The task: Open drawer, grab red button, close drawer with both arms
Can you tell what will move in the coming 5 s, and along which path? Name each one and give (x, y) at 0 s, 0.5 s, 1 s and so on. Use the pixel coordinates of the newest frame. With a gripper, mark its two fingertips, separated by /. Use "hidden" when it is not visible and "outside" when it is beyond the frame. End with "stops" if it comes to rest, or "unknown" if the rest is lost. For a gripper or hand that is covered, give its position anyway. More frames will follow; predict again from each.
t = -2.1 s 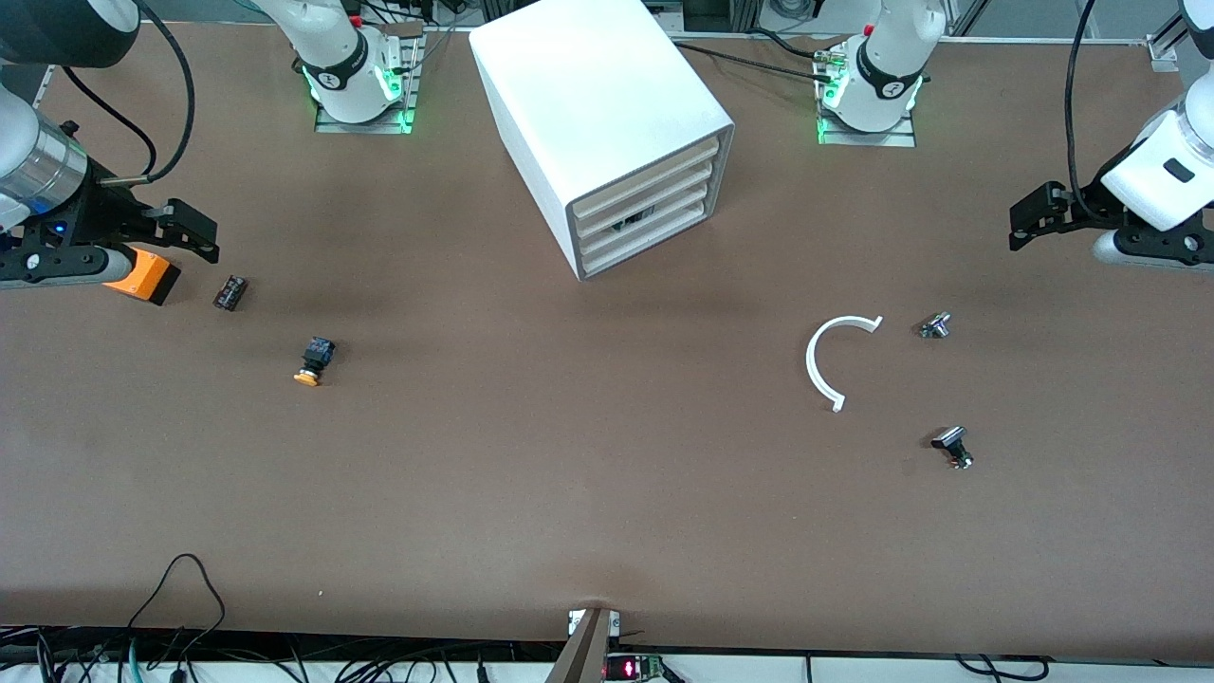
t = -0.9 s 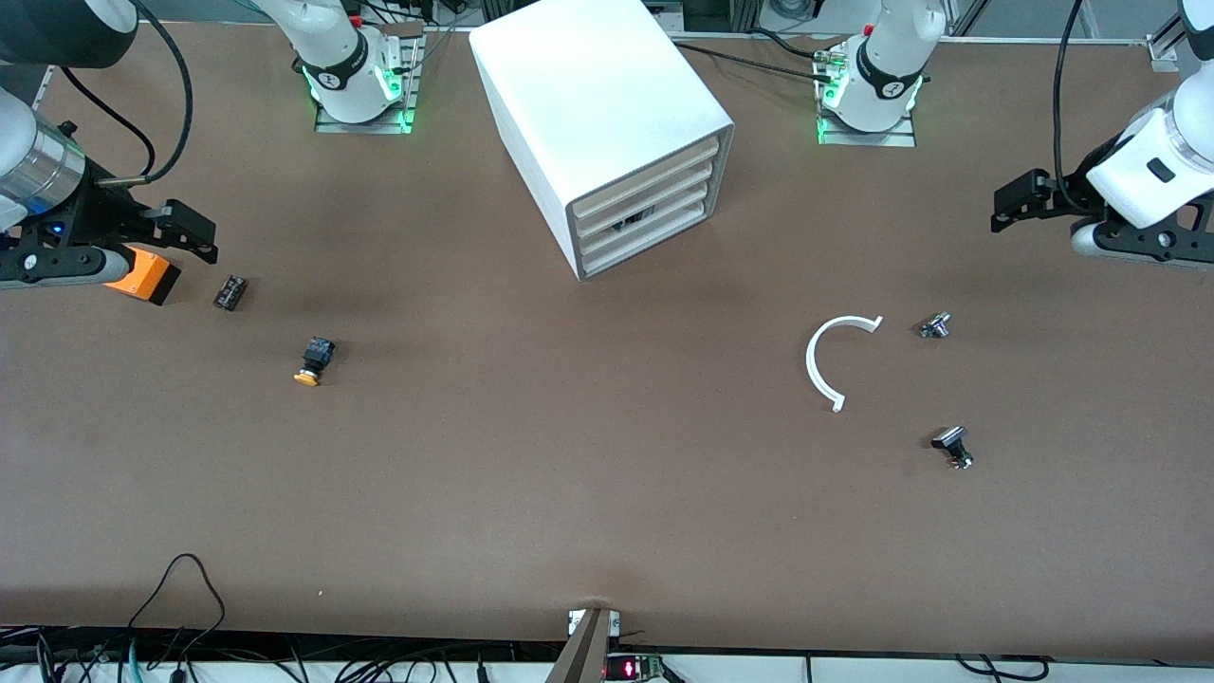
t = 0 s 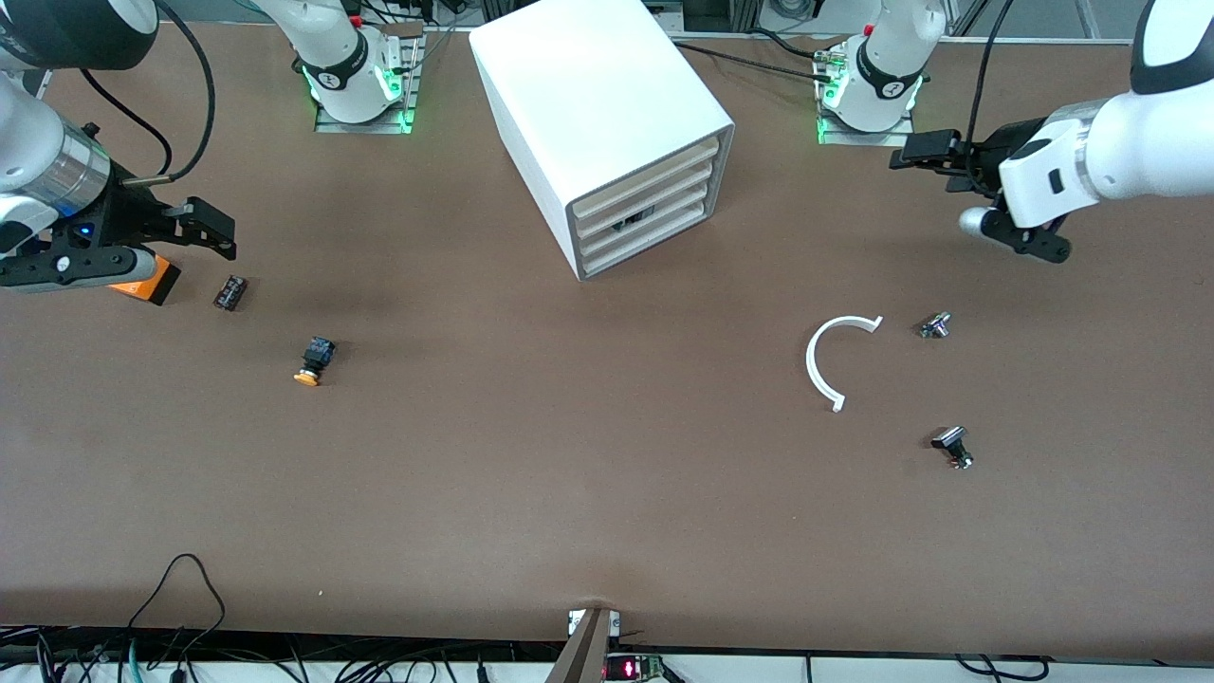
white drawer: (615, 146) (615, 146) (615, 146) (615, 146) (615, 146) (615, 146) (615, 146) (615, 146) (621, 157) (637, 185) (652, 212)
robot's left gripper: (893, 161)/(945, 183) (838, 184)/(863, 223) (746, 204)/(759, 240) (707, 188)/(712, 221) (690, 186)/(692, 205) (677, 183)/(677, 200) (670, 177)/(670, 191) (670, 179)/(670, 184) (674, 185)/(674, 189) (691, 214)/(691, 219) (709, 247)/(709, 252)
robot's right gripper: (155, 261)/(230, 254) (218, 260)/(288, 259) (255, 254)/(321, 258) (275, 256)/(337, 267) (302, 249)/(363, 265) (347, 245)/(406, 267) (387, 255)/(446, 281) (441, 264)/(495, 294) (505, 262)/(558, 291) (562, 245)/(614, 275) (609, 245)/(663, 271)

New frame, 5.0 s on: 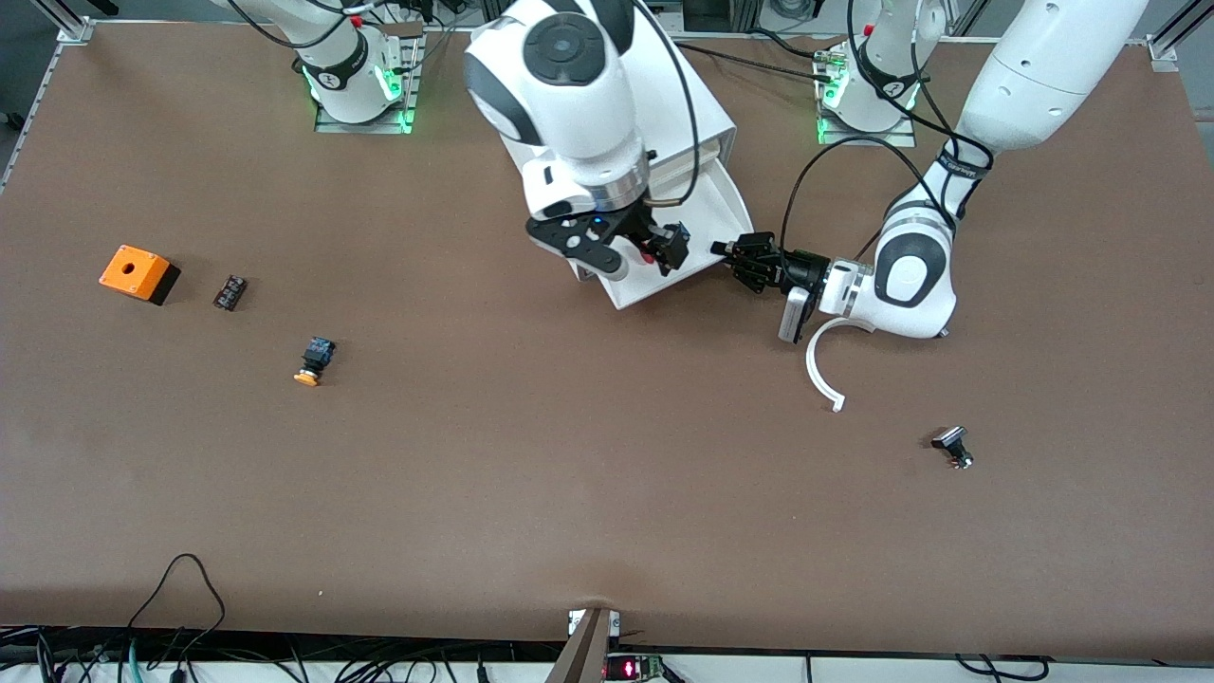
white drawer: (653, 212) (665, 229) (671, 238) stops
red push button: (654, 252) (665, 263) (674, 272) (675, 273) (675, 273) (675, 276) (661, 292) (624, 326) hidden hidden hidden
robot's left gripper: (709, 248)/(709, 252) (721, 262)/(721, 266) (735, 269)/(735, 287) (749, 269)/(748, 305) (768, 275)/(771, 308) (796, 275)/(812, 302) (809, 275)/(848, 284) (802, 288)/(859, 279) (837, 316)/(894, 307) (781, 332)/(839, 315) (727, 341)/(777, 318)
robot's right gripper: (609, 245)/(664, 271) (630, 238)/(677, 268) (656, 238)/(700, 269) (676, 238)/(719, 267) (674, 244)/(717, 270) (687, 255)/(706, 267) (686, 269)/(705, 282) (636, 306)/(659, 317) (543, 344)/(568, 349) (447, 375)/(472, 376) (398, 368)/(420, 368)

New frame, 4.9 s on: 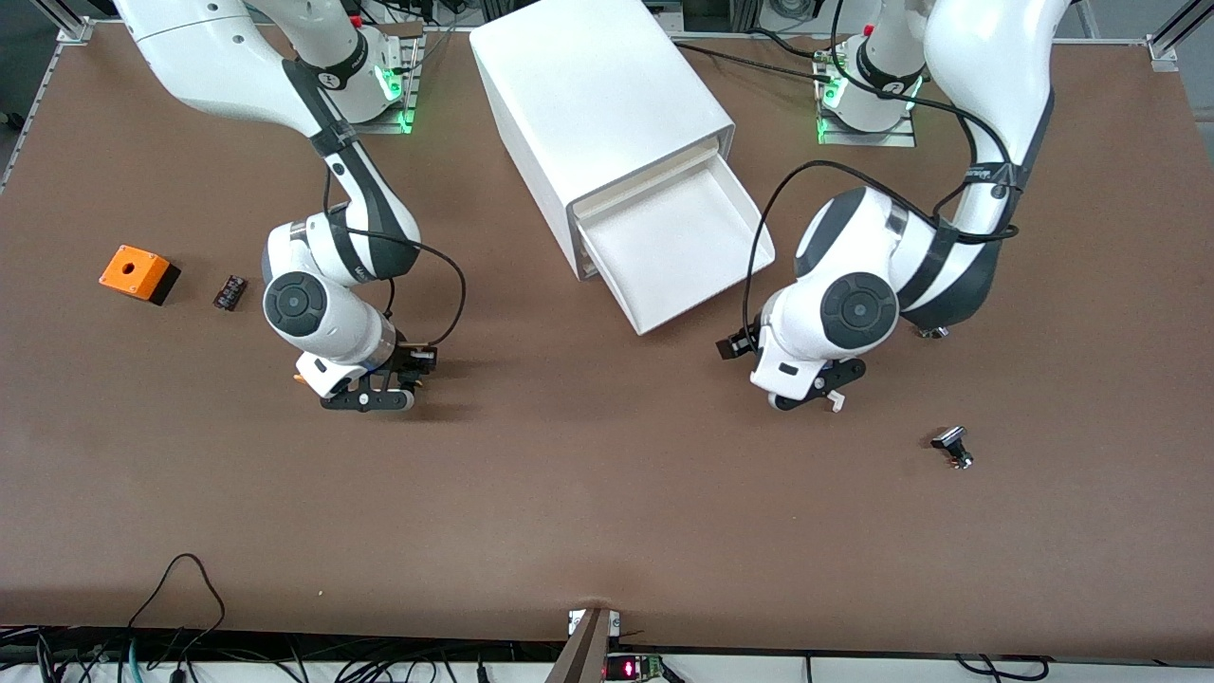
white drawer: (671, 239) (671, 239) (656, 215) (640, 190) (630, 173) (622, 158) (616, 149) stops
robot's left gripper: (731, 341)/(782, 319) (697, 318)/(743, 296) (674, 290)/(722, 272) (655, 264)/(703, 248) (640, 245)/(688, 229) (633, 235)/(681, 218) (626, 225)/(674, 209) (625, 224)/(673, 208) (655, 234)/(707, 217) (753, 266)/(815, 262) (867, 275)/(933, 277)
robot's right gripper: (401, 370)/(424, 370) (365, 363)/(386, 361) (350, 361)/(378, 358) (322, 370)/(372, 364) (241, 377)/(298, 371) (168, 337)/(234, 332) (104, 280)/(181, 275) (86, 261)/(166, 256) (85, 259)/(165, 254) (72, 244)/(155, 238) (64, 232)/(147, 228)

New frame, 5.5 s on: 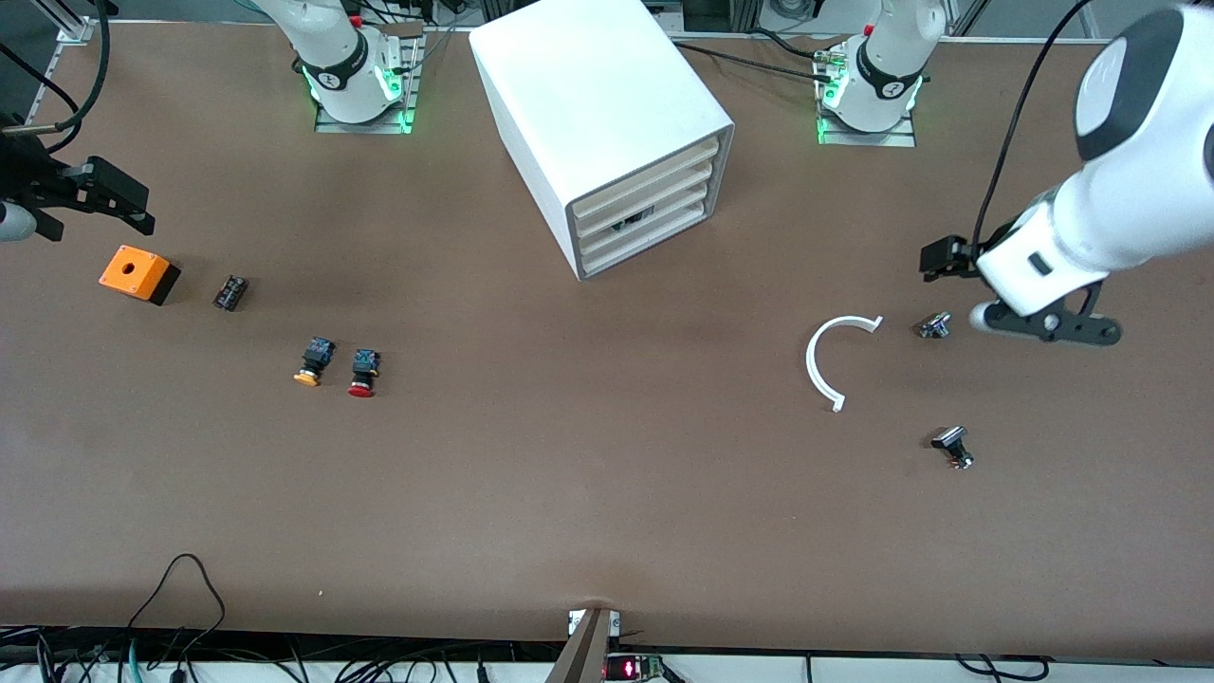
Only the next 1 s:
robot's left gripper: (929, 273)/(1001, 283) (991, 243)/(1067, 249) (1014, 241)/(1090, 246)

